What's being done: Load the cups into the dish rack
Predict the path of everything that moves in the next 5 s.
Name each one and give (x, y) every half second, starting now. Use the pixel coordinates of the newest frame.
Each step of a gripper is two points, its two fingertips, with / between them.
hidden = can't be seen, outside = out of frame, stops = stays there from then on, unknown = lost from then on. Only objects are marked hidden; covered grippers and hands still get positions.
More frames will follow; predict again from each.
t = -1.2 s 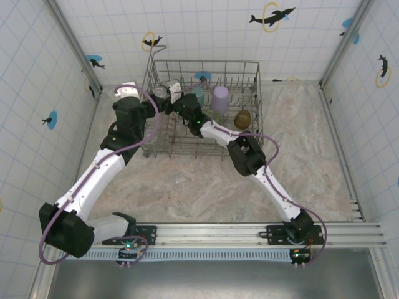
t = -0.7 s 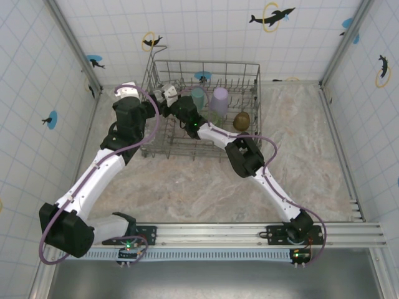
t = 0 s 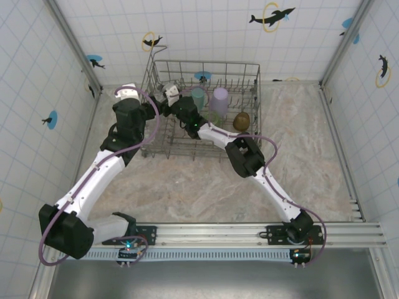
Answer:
robot's left gripper: (126, 99)/(151, 94) (126, 99)/(151, 94) (119, 100)/(143, 93) (96, 117)/(116, 104) (88, 130)/(106, 114) (93, 146)/(111, 130) (104, 163)/(122, 151) (107, 164)/(126, 154) (112, 161)/(132, 154) stops
robot's right gripper: (152, 98)/(165, 89) (151, 97)/(167, 87) (156, 76)/(173, 68) (179, 78)/(198, 71) (236, 83)/(257, 83) (272, 111)/(295, 117) (282, 140)/(304, 146) (291, 149)/(313, 157) (297, 153)/(318, 164) (292, 146)/(314, 155) (286, 144)/(308, 150)

